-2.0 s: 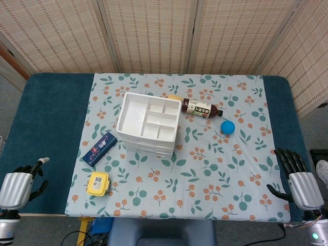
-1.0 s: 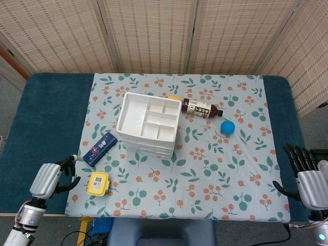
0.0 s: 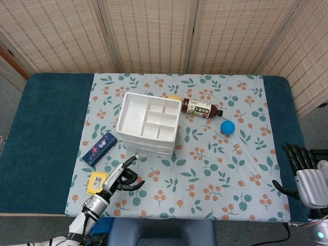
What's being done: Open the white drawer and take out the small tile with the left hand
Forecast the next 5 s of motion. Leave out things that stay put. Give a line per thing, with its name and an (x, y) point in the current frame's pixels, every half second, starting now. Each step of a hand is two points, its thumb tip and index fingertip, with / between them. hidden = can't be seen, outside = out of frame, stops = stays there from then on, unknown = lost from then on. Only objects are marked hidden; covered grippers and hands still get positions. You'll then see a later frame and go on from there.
left robot hand: (144, 181)/(143, 156) (155, 175)/(155, 154) (154, 166)/(152, 147) (152, 161)/(150, 144) (154, 158)/(152, 144) (154, 156)/(153, 143) (154, 158)/(152, 146) (153, 163)/(151, 149) (150, 172)/(147, 152) (141, 180)/(142, 154) (133, 174)/(137, 147)

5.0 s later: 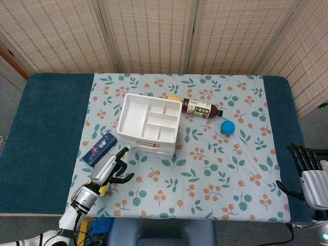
clear plastic drawer: (147, 142) (147, 142) (147, 142) (146, 147) (146, 152) (145, 155) stops
small white mahjong tile: hidden hidden hidden (131, 139) (130, 147) (129, 151) stops
short wooden pencil: (147, 144) (147, 144) (147, 144) (147, 149) (146, 158) (145, 163) stops
left robot hand: (133, 174)/(137, 147) (135, 169)/(138, 143) (137, 167)/(137, 144) (135, 169)/(137, 148) (133, 177)/(136, 157) (132, 182)/(135, 162) (129, 183)/(135, 162) (122, 180)/(133, 158) (115, 176)/(133, 156) (125, 178)/(138, 159) (130, 178)/(140, 162)
right robot hand: (277, 181)/(288, 146) (277, 181)/(289, 147) (278, 182)/(290, 147) (277, 181)/(289, 147) (277, 182)/(288, 147) (277, 182)/(288, 147) (278, 180)/(290, 145) (280, 177)/(292, 141) (280, 173)/(290, 137) stops

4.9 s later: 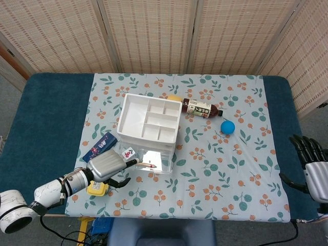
left robot hand: (130, 178)/(140, 162) (129, 177)/(139, 162) (128, 178)/(137, 163) (128, 176)/(137, 162) (129, 174)/(136, 158) (122, 174)/(130, 158) (120, 174)/(126, 159) (118, 173)/(124, 158) (117, 172)/(124, 156) (107, 162)/(119, 150) (117, 157)/(129, 145)
right robot hand: (280, 174)/(290, 138) (281, 175)/(291, 139) (282, 176)/(293, 140) (283, 177)/(294, 141) (283, 177)/(295, 141) (282, 177)/(293, 141) (283, 177)/(294, 141) (283, 178)/(295, 142) (284, 178)/(295, 142) (287, 176)/(299, 139) (288, 175)/(301, 138)

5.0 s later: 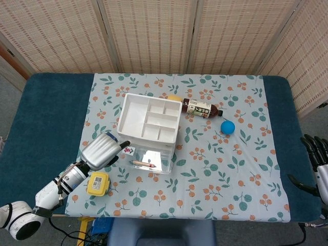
left robot hand: (117, 157)/(129, 145) (125, 159)/(137, 146) (124, 159)/(137, 146) (126, 159)/(138, 146) (128, 158)/(141, 146) (128, 158)/(140, 147) (129, 158)/(140, 147) stops

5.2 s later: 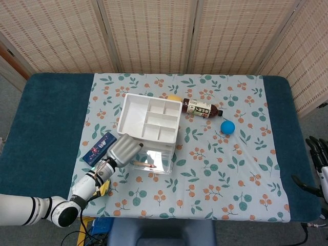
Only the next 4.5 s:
small white mahjong tile: hidden hidden (116, 150) (93, 149) (81, 152) (88, 155) (97, 154) stops
left robot hand: (131, 156)/(140, 147) (129, 156)/(138, 146) (115, 156)/(124, 144) (89, 156)/(97, 142) (77, 159)/(84, 145) (85, 161)/(91, 148) (95, 160)/(102, 147) (93, 160)/(101, 144) (85, 157)/(92, 136) (59, 156)/(62, 134)
right robot hand: (293, 176)/(306, 139) (291, 176)/(305, 139) (289, 176)/(303, 139) (287, 175)/(300, 139) (287, 175)/(299, 138) (287, 175)/(300, 139) (288, 175)/(301, 139) (288, 176)/(302, 140) (287, 176)/(299, 139) (282, 177)/(291, 141)

